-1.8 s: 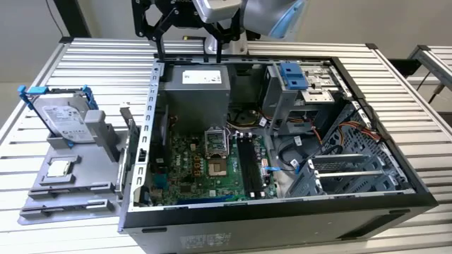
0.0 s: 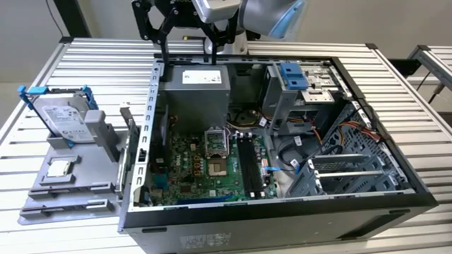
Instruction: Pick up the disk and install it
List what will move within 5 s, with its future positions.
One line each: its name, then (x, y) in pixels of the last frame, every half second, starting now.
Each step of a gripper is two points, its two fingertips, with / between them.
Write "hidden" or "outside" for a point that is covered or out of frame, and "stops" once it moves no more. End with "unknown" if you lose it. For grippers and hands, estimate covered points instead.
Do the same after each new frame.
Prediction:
gripper: (191, 66)/(191, 66) (191, 66)/(191, 66) (191, 66)/(191, 66) (191, 66)/(191, 66) (191, 66)/(191, 66) (190, 66)/(190, 66) (187, 64)/(187, 64) (181, 63)/(181, 63) (176, 62)/(176, 62) (170, 60)/(170, 60) (165, 59)/(165, 59)

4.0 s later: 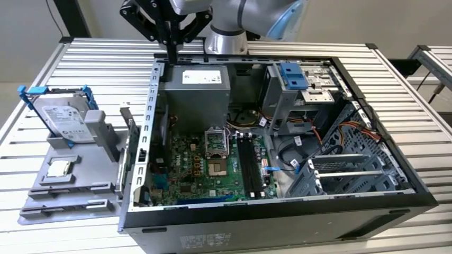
gripper: (176, 62)/(176, 62) (170, 60)/(170, 60) (165, 59)/(165, 59) (159, 56)/(159, 56) (154, 53)/(154, 53) (144, 52)/(144, 52) (131, 52)/(131, 52) (119, 52)/(119, 52) (107, 52)/(107, 52) (95, 52)/(95, 52) (85, 52)/(85, 52)

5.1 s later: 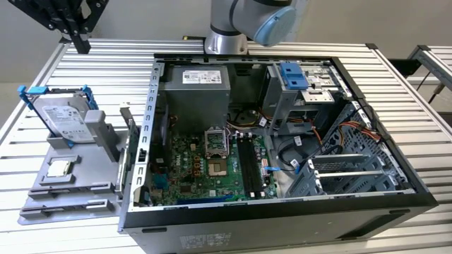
gripper: (84, 52)/(84, 52) (84, 52)/(84, 52) (76, 52)/(76, 52) (67, 52)/(67, 52) (59, 52)/(59, 52) (53, 52)/(53, 52) (49, 52)/(49, 52) (48, 52)/(48, 52) (45, 52)/(45, 52) (37, 52)/(37, 52) (27, 53)/(27, 53)

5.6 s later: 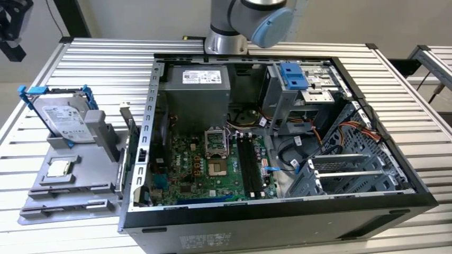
gripper: (19, 59)/(19, 59) (14, 64)/(14, 64) stops

